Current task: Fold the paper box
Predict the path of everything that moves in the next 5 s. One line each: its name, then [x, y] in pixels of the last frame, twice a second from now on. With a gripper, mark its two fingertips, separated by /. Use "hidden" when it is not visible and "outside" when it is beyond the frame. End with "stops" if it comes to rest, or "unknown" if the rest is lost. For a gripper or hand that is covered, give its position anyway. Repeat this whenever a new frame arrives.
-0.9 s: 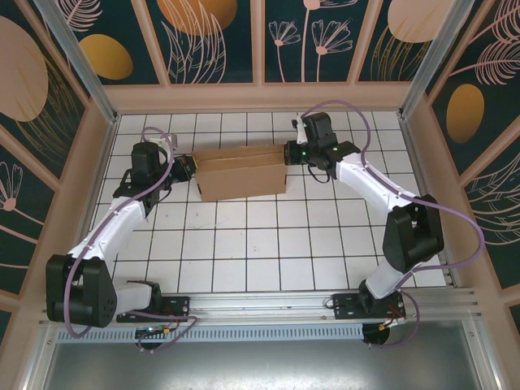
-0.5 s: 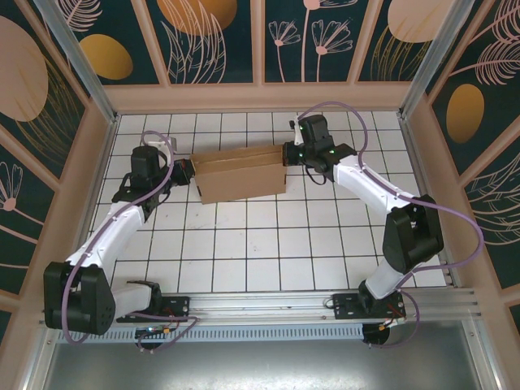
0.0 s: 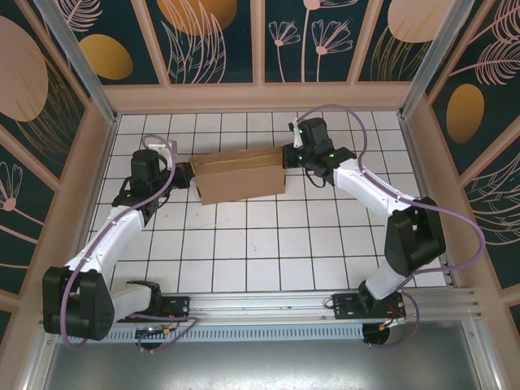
robot's left gripper: [190, 166]/[190, 166] [192, 169]/[192, 169] [191, 169]/[191, 169] [192, 176]/[192, 176] [191, 175]/[191, 175] [191, 173]/[191, 173] [191, 173]/[191, 173] [187, 175]/[193, 175] [183, 178]/[192, 178] [182, 167]/[194, 164] [181, 180]/[191, 176]
robot's right gripper: [285, 153]/[285, 153] [287, 155]/[287, 155] [284, 157]/[284, 157] [286, 162]/[286, 162] [284, 163]/[291, 163] [292, 163]/[305, 163] [291, 145]/[300, 147] [278, 158]/[285, 159] [276, 161]/[284, 162] stops

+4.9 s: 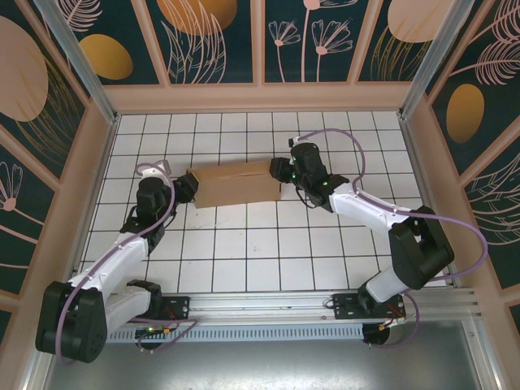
brown cardboard box: [236, 183] [236, 184] [238, 172] [247, 164] [254, 165] [254, 187] [253, 192] [258, 181] [260, 172] stops
robot's left gripper: [182, 180]/[192, 176] [187, 177]/[193, 173] [191, 160]/[193, 157] [202, 140]/[204, 138] [209, 158]/[214, 155] [201, 184]/[212, 179] [203, 194]/[216, 188] [214, 186]/[221, 182] [207, 176]/[227, 167] [150, 159]/[180, 153] [138, 185]/[167, 179]
robot's right gripper: [274, 164]/[285, 165] [273, 166]/[282, 168] [277, 155]/[285, 158] [287, 138]/[294, 140] [294, 152]/[301, 154] [291, 188]/[306, 188] [292, 191]/[307, 194] [292, 180]/[300, 182] [294, 173]/[313, 180] [322, 155]/[350, 157] [354, 186]/[382, 191]

